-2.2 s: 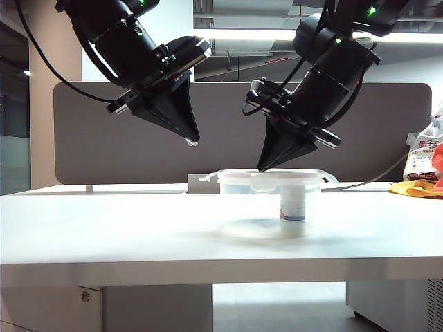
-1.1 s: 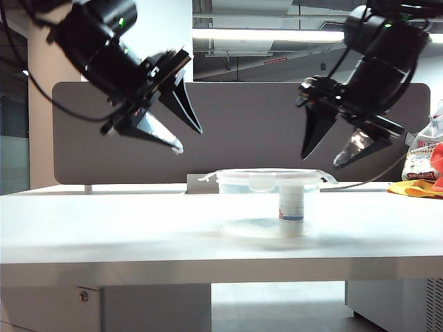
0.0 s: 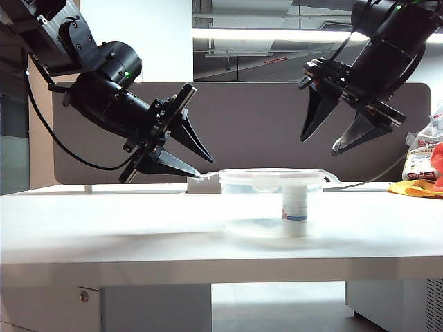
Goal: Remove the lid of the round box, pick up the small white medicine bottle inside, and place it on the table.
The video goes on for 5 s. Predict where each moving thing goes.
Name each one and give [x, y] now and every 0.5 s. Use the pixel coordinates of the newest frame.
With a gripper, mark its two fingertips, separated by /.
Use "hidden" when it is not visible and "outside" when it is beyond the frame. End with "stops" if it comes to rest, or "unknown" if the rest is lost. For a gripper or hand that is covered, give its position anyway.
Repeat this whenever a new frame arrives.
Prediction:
clear round lid: [272, 174] [275, 174] [281, 176] [286, 176] [287, 173] [274, 159] [257, 139] [238, 125] [201, 124] [162, 147] [150, 180]
clear round box: [272, 204] [275, 204] [281, 208] [286, 211] [287, 211] [270, 209] [248, 207] stops
small white medicine bottle: [295, 206] [297, 206] [299, 211] [301, 216] [299, 216] [277, 213] [253, 210] stops
robot's left gripper: [201, 177]/[213, 162] [204, 188]/[217, 172] [215, 171]/[217, 169] [216, 172]/[218, 169] [220, 159]/[221, 158] [217, 132]/[218, 130] [216, 104]/[217, 103] [225, 67]/[226, 65] [188, 62]/[188, 60] [156, 106]/[157, 104] [120, 139]/[122, 139]

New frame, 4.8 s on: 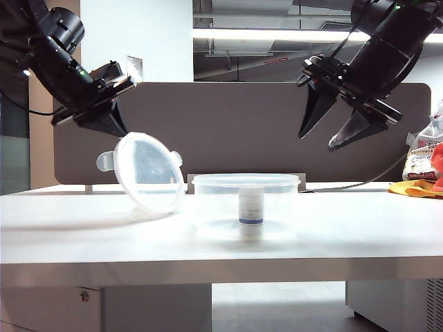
clear round lid: [149, 174] [153, 194] [157, 214] stops
robot's left gripper: [127, 137]/[128, 136] [118, 141]/[120, 140] [146, 115]/[150, 114] [173, 119]/[177, 118] [161, 55]/[165, 53] outside outside outside outside stops
robot's right gripper: [299, 137]/[328, 151] [300, 138]/[319, 148] [263, 138]/[275, 143] [247, 135]/[272, 145] [244, 158]/[269, 165] [242, 161]/[269, 169] [237, 175]/[266, 184] [235, 178]/[264, 187] [240, 181]/[270, 188] [229, 189]/[259, 196] [238, 176]/[268, 181]

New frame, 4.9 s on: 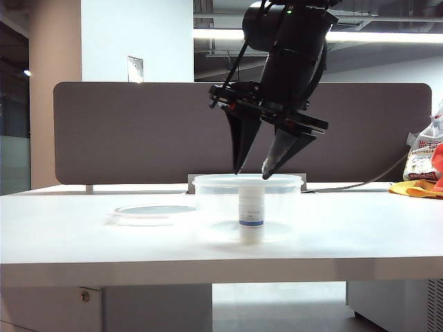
small white medicine bottle: [251, 211] [251, 211] [253, 210] [252, 211] [252, 211] [252, 211] [255, 211] [255, 210] [249, 201] [257, 169] [270, 145]
robot's right gripper: [235, 173]/[265, 180] [241, 179]/[267, 184] [232, 180]/[261, 186] [234, 181]/[265, 186] [230, 169]/[260, 174] [238, 190]/[269, 194] [241, 191]/[266, 194] [244, 190]/[262, 193] [238, 180]/[255, 183] [246, 149]/[262, 151] [269, 125]/[284, 127]

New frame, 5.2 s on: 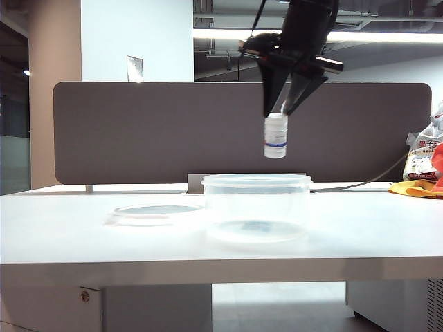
small white medicine bottle: [276, 136] [317, 150] [335, 174] [330, 190] [330, 196] [331, 201] [331, 203] [335, 202] stops
robot's right gripper: [270, 115]/[284, 117] [323, 124]/[338, 125] [325, 156]/[340, 157] [319, 169]/[333, 171] [321, 179]/[336, 180] [320, 182]/[336, 184] [318, 182]/[348, 185] [333, 148]/[360, 146] [350, 91]/[376, 92] [420, 108]/outside outside

